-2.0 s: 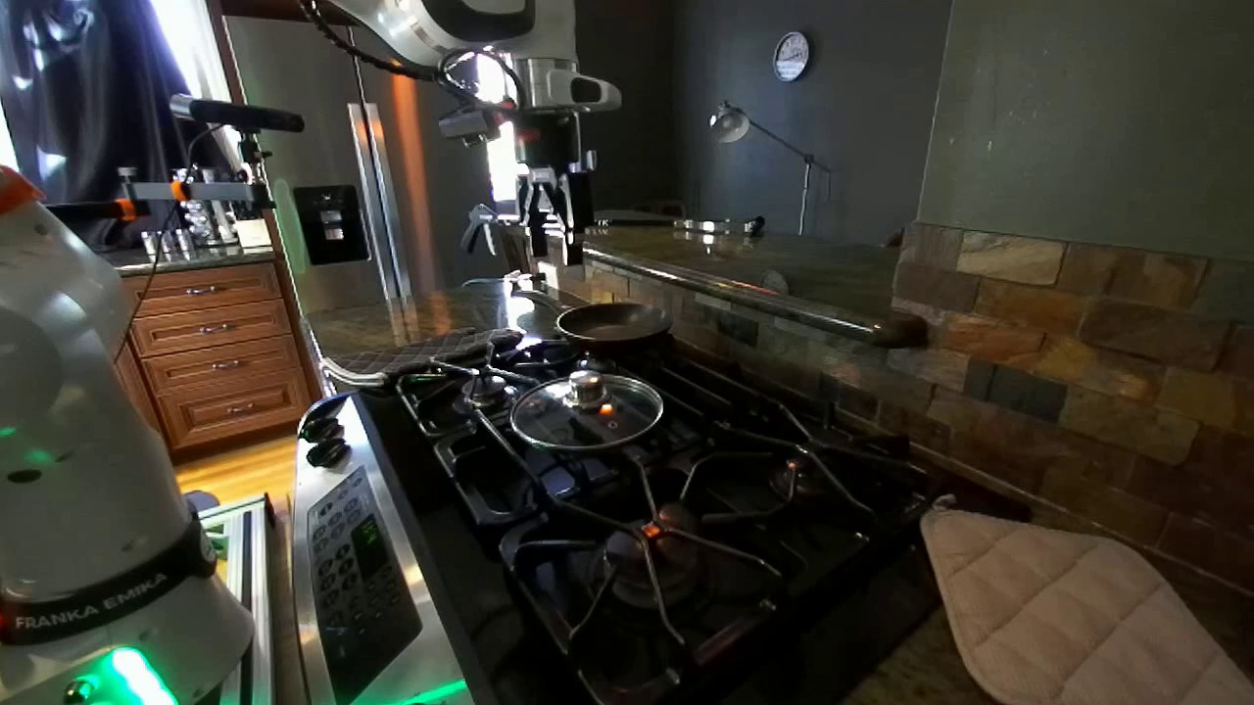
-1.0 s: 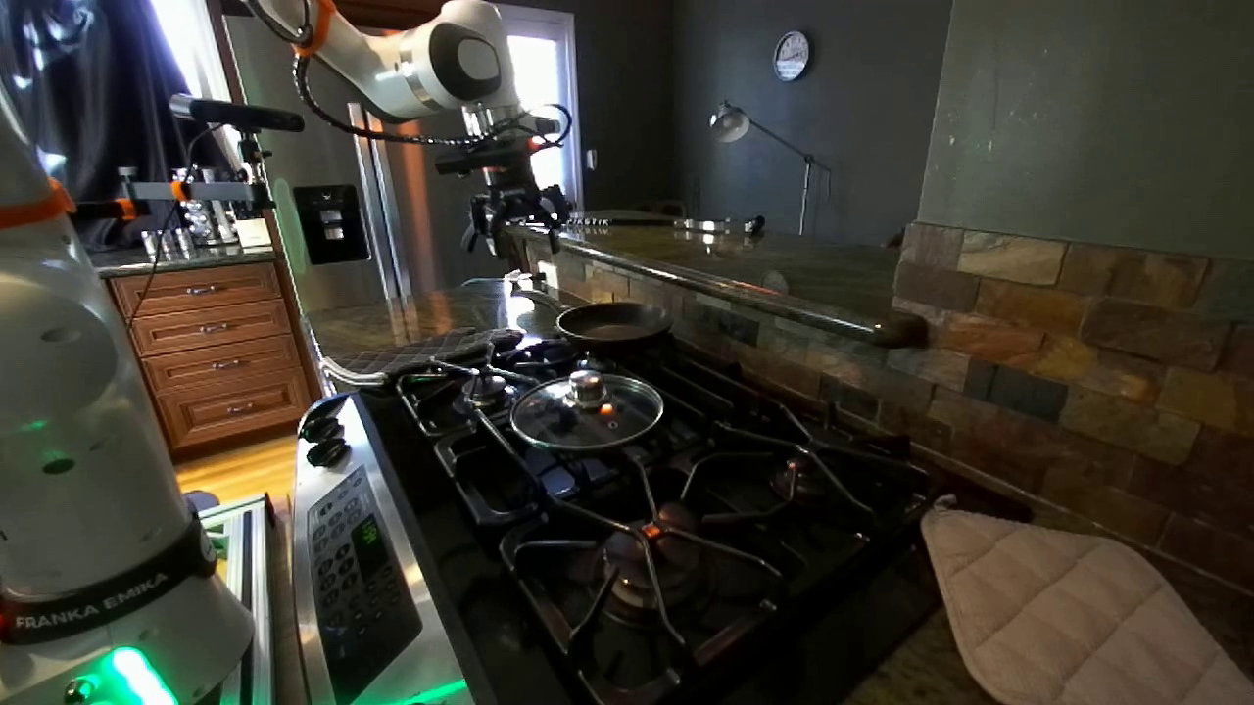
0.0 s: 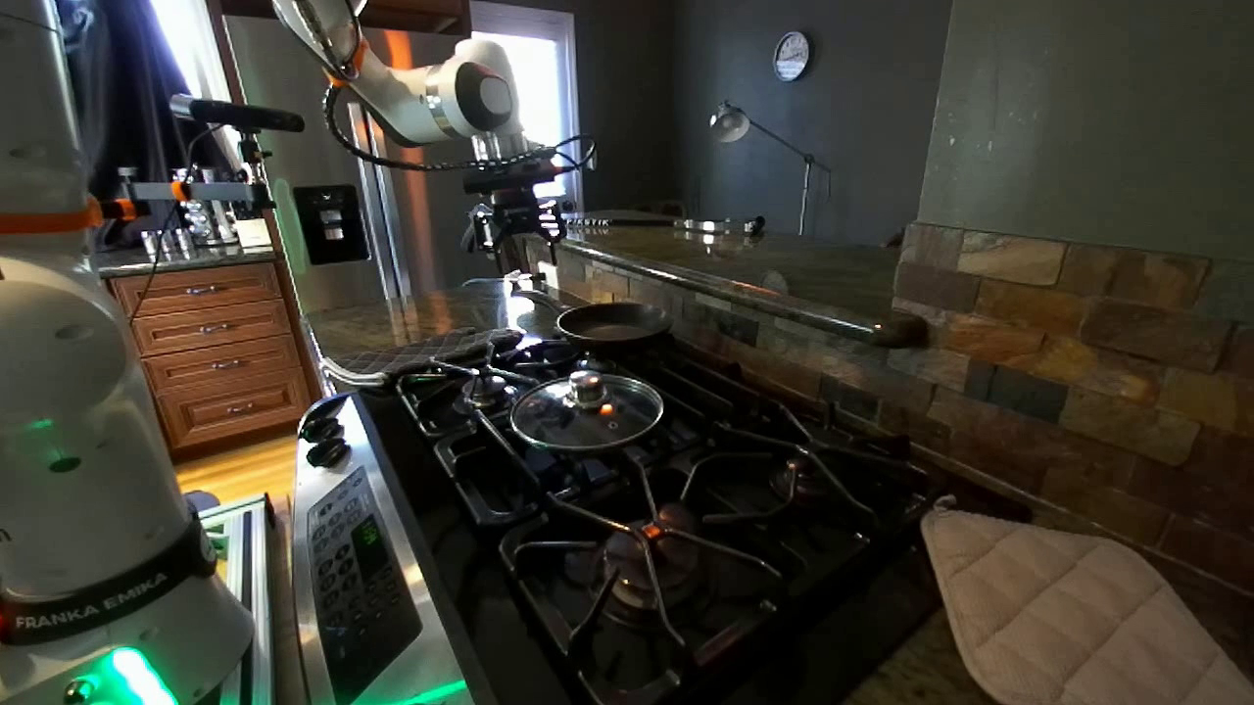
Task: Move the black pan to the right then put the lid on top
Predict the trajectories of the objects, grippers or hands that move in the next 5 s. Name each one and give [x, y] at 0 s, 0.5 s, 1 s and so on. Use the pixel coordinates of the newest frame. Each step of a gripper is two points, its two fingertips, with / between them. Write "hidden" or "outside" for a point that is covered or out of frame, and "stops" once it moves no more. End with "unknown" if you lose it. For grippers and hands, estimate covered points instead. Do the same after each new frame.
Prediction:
gripper: [555, 263]/[506, 271] [556, 260]/[510, 274] [558, 279]/[515, 293] [562, 293]/[522, 307] [570, 290]/[531, 304] [575, 295]/[538, 310] [572, 305]/[546, 316] [572, 308]/[545, 318] [565, 315]/[552, 319] [565, 316]/[558, 318] [567, 317]/[567, 317]

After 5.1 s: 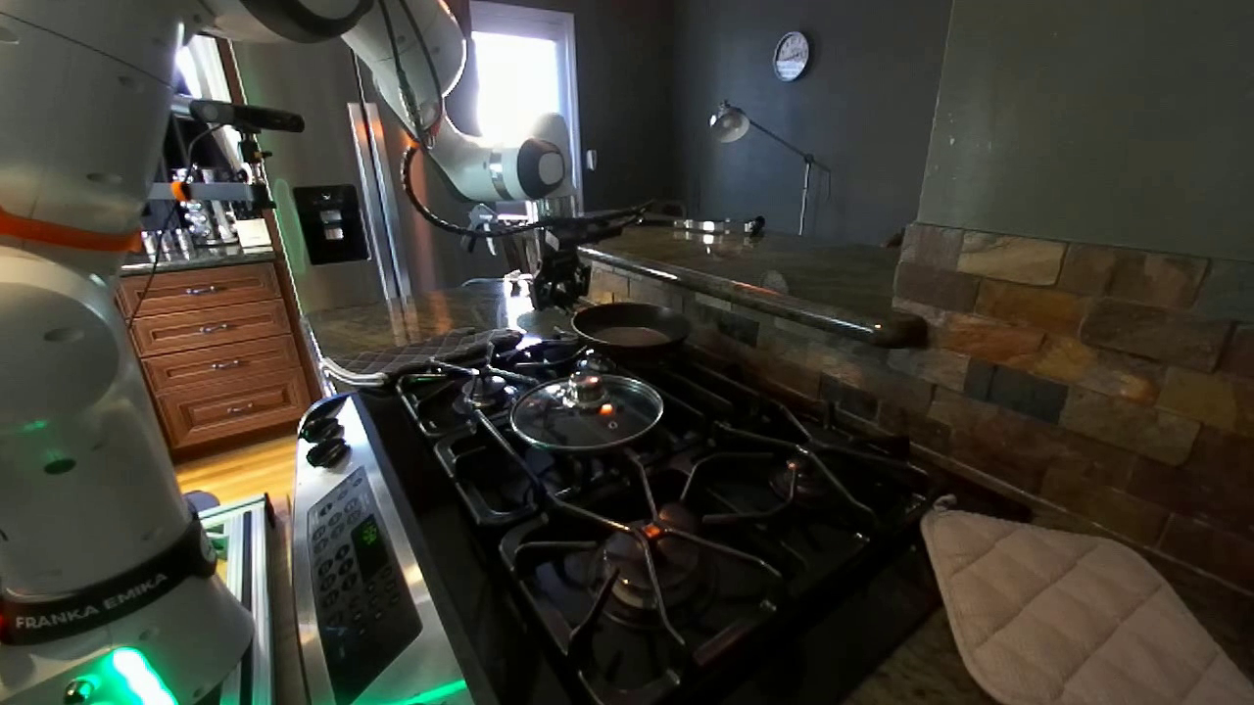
gripper: [567, 317]/[567, 317] [570, 314]/[555, 319] [580, 306]/[544, 318] [594, 308]/[556, 319] [594, 308]/[557, 320] [590, 313]/[559, 323] [584, 319]/[566, 325] [590, 320]/[571, 326] [597, 318]/[576, 325] stops

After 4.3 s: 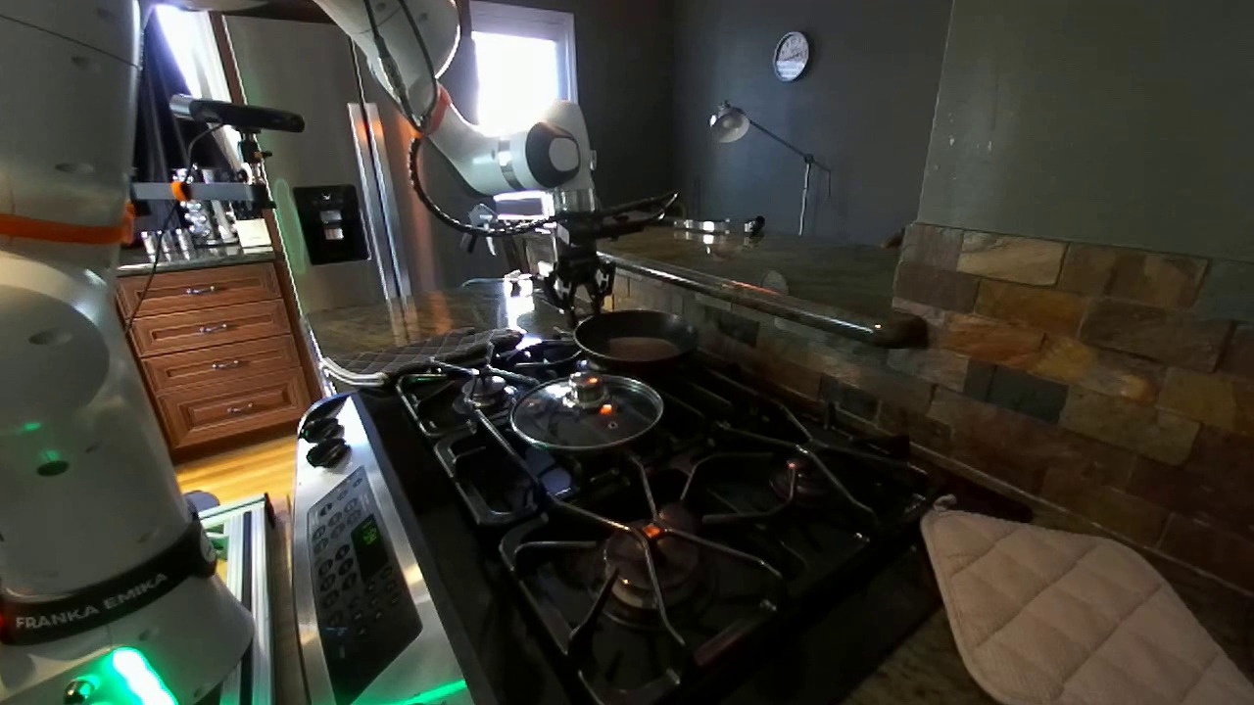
black frying pan: [631, 339] [631, 341] [645, 346] [658, 351] [671, 356] [680, 361] [690, 367] [705, 375] [719, 383] [728, 389] [741, 397]
gripper: [597, 321]/[576, 327] [597, 324]/[576, 330] [611, 329]/[589, 335] [626, 334]/[604, 341] [639, 336]/[616, 342] [640, 337]/[616, 344] [649, 346]/[625, 352] [663, 349]/[638, 356] [676, 356]/[651, 363] [679, 357]/[653, 365] [688, 363]/[662, 370]

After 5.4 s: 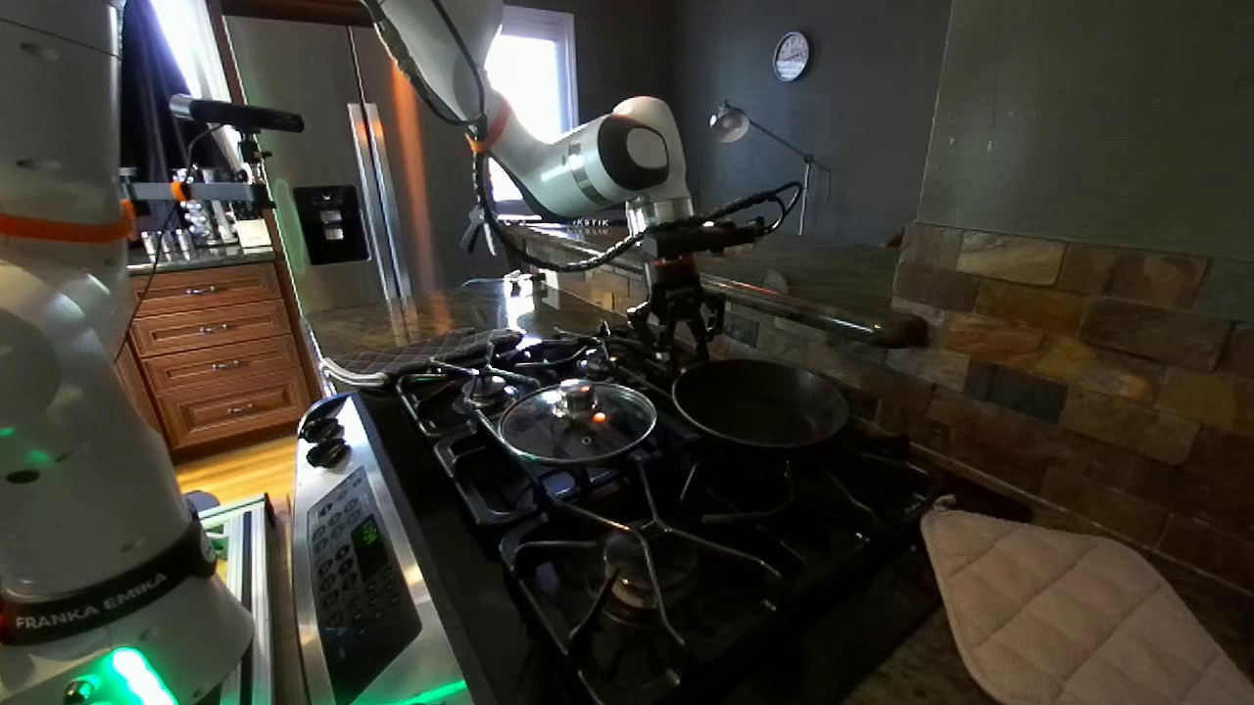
black frying pan: [752, 403] [770, 417] [783, 428] [790, 435] [795, 432] stops
gripper: [705, 369]/[677, 376] [725, 381]/[695, 389] [733, 387]/[702, 394] [744, 393]/[712, 400] [755, 384]/[724, 392] [758, 387]/[726, 395] [772, 371]/[715, 386] [756, 363]/[691, 373] [697, 347]/[636, 346] [636, 353]/[583, 343] [612, 368]/[563, 356]

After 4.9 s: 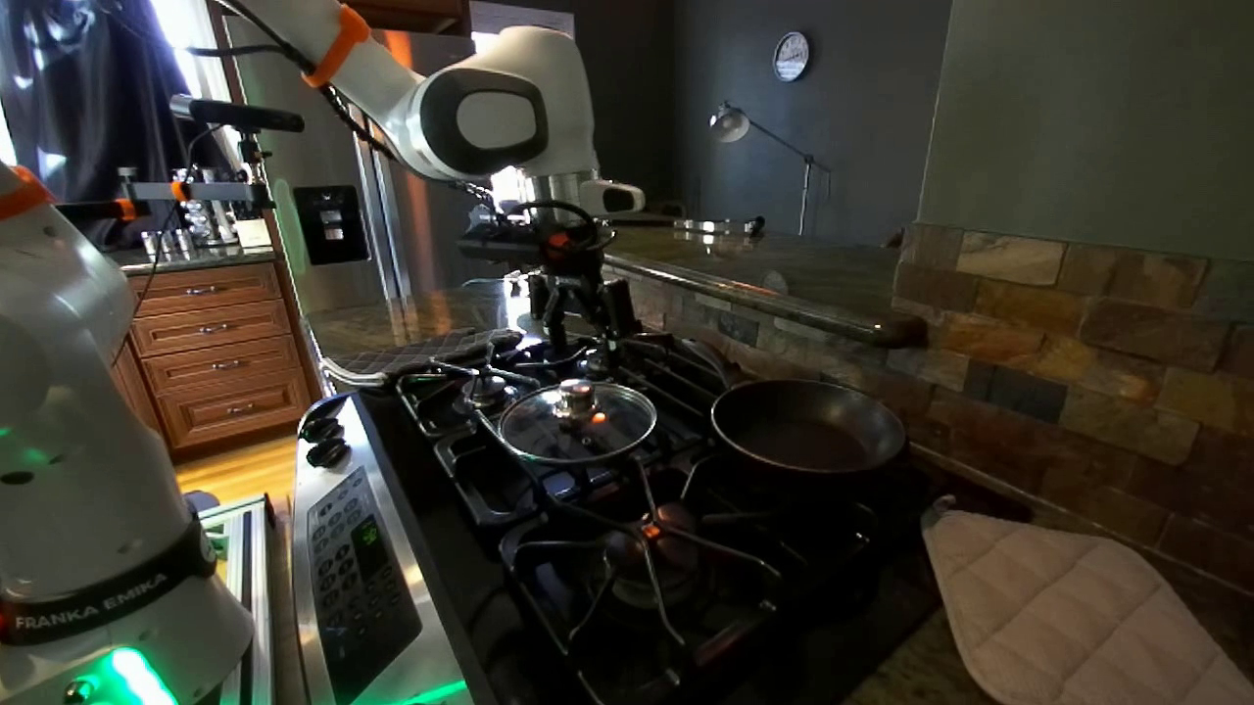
glass lid with metal knob: [576, 421] [576, 421] [576, 421] [576, 421] [577, 421] [579, 420] [596, 407] [613, 393] [628, 383] [650, 383] [701, 374]
gripper: [613, 366]/[563, 355] [612, 382]/[564, 367] [608, 388]/[560, 369] [601, 399]/[554, 378] [592, 406]/[565, 394] [592, 406]/[568, 395] [606, 396]/[580, 387] [629, 371]/[602, 363] [640, 363]/[612, 356] [659, 368]/[631, 360] [712, 352]/[681, 345]

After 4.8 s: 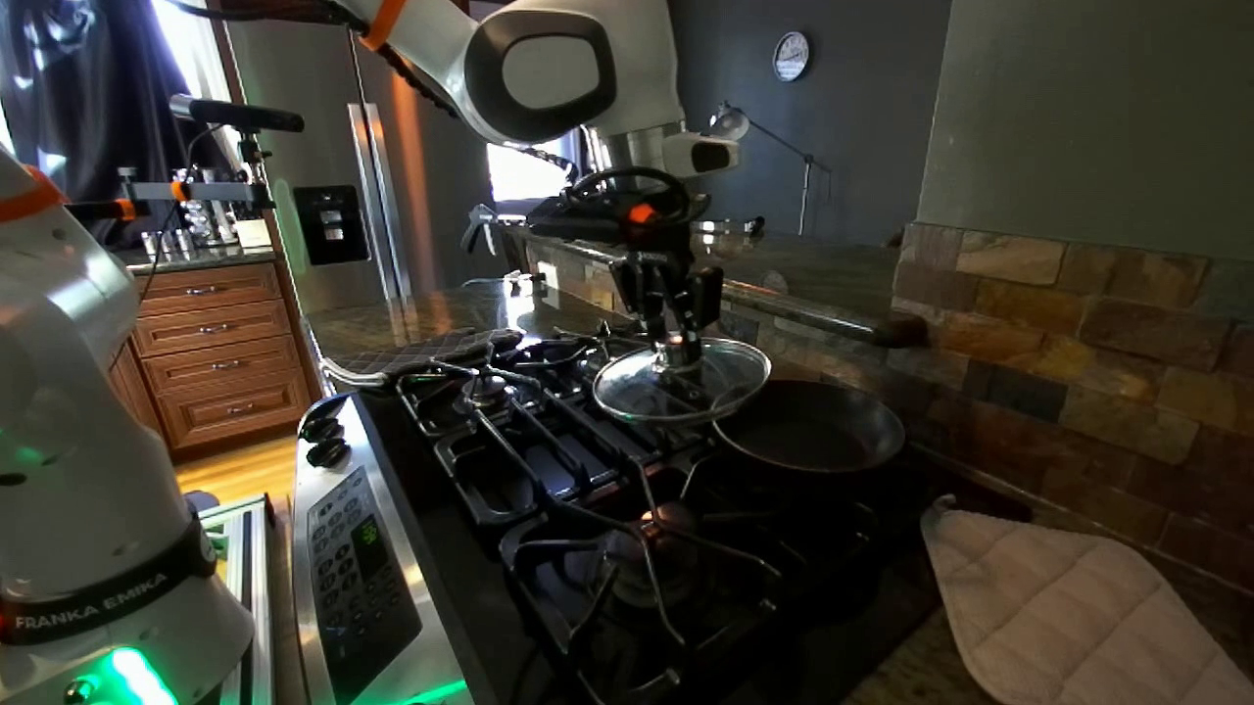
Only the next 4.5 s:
glass lid with metal knob: [682, 378] [730, 367] [756, 376] [781, 387] [805, 398] [805, 406] [805, 408] [803, 410] stops
gripper: [691, 360]/[661, 352] [742, 346]/[710, 339] [782, 357]/[749, 348] [805, 376]/[772, 364] [820, 381]/[787, 367] [820, 391]/[788, 376] [820, 392]/[788, 377] [819, 393]/[787, 378] stops

